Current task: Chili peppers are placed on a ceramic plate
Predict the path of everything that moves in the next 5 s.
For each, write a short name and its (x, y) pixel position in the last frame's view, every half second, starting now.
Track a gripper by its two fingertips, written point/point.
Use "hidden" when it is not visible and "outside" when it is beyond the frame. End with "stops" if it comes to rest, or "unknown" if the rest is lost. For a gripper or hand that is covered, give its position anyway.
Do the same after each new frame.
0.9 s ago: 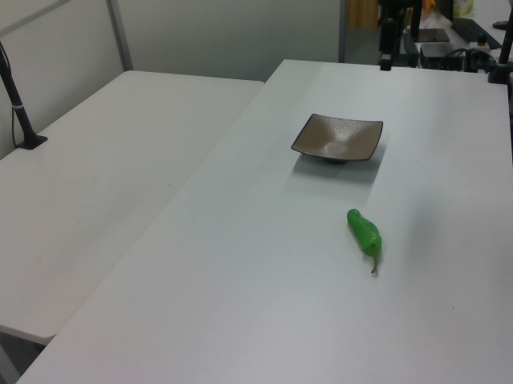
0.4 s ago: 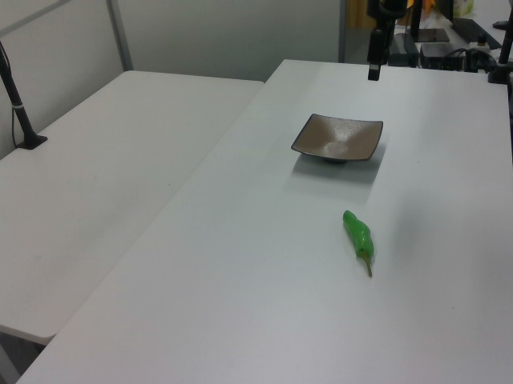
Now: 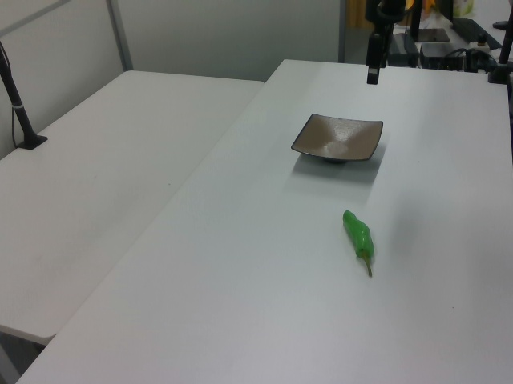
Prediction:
green chili pepper: (359, 236) (359, 236) (359, 236) (359, 236) (359, 236) (359, 236) (362, 236) (361, 235) (359, 232) (349, 213) (343, 162)
gripper: (380, 68)/(372, 84) (381, 85)/(361, 99) (380, 130)/(348, 145) (364, 176)/(329, 188) (368, 209)/(334, 221) (378, 227)/(345, 242) (378, 233)/(352, 245) (374, 236)/(357, 245) (371, 236)/(358, 242) (362, 221)/(348, 227) (355, 167)/(342, 172)

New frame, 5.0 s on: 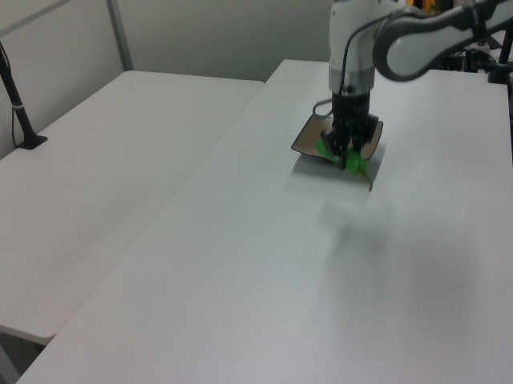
green chili pepper: (343, 158) (344, 133) (347, 106) (350, 108) (338, 122) (330, 129) (328, 133) stops
gripper: (355, 164)/(342, 169) (355, 136)/(345, 141) (356, 109)/(350, 115) (361, 110)/(355, 116) (348, 124)/(342, 130) (342, 132)/(334, 137) (336, 137)/(329, 141) (340, 128)/(321, 137) (351, 89)/(331, 98) (392, 50)/(374, 61) (383, 64)/(378, 79)

